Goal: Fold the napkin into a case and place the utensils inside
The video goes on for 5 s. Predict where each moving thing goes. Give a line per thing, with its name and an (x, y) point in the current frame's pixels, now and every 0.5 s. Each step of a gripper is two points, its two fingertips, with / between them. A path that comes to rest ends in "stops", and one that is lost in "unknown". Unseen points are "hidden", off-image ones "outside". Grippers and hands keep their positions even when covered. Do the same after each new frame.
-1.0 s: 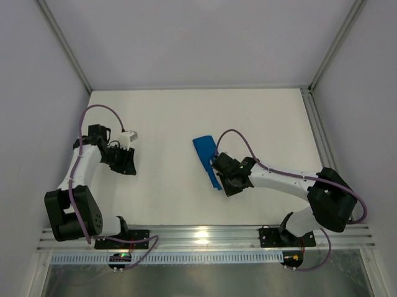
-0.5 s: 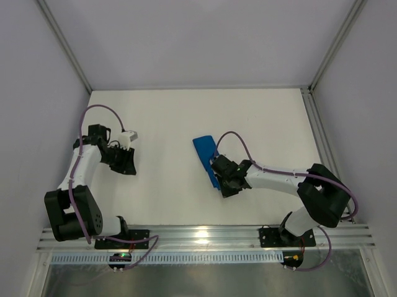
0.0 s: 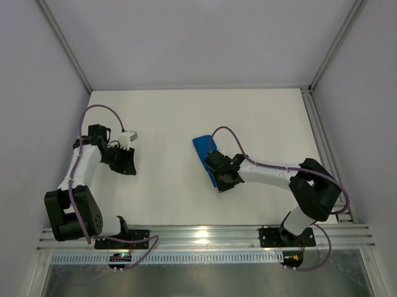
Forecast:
blue folded napkin: (212, 161) (212, 161) (212, 161) (212, 161) (212, 161) (212, 161) (208, 157) (204, 151) (200, 144) stops
robot's left gripper: (132, 172)/(136, 173) (126, 169)/(134, 172) (121, 166)/(138, 172) (121, 166)/(137, 172) (121, 166)/(137, 172) (121, 166)/(137, 172) (121, 165)/(137, 172) (121, 165)/(137, 172) (122, 166)/(138, 172) (168, 121)/(178, 125) (177, 119)/(185, 120)
robot's right gripper: (222, 190)/(222, 189) (217, 178)/(222, 175) (218, 180)/(222, 178) (218, 181)/(222, 179) (220, 184)/(223, 183) (220, 183)/(223, 182) (215, 177)/(218, 176) (210, 170)/(213, 169) (204, 162)/(206, 161) stops

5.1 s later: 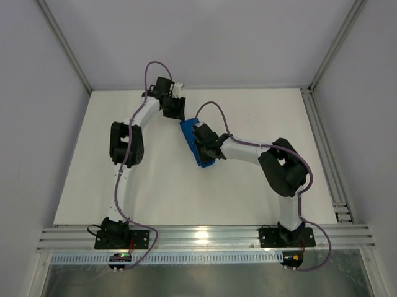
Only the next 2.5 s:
robot's left gripper: (178, 119)/(185, 120) (182, 122)/(184, 123) (181, 120)/(182, 121) (171, 109)/(176, 110) (145, 94)/(162, 101) (106, 127)/(127, 132)
robot's right gripper: (201, 160)/(204, 159) (201, 157)/(204, 156) (200, 154)/(203, 153) (197, 147)/(211, 140) (247, 132)/(266, 131) (274, 145)/(296, 151)

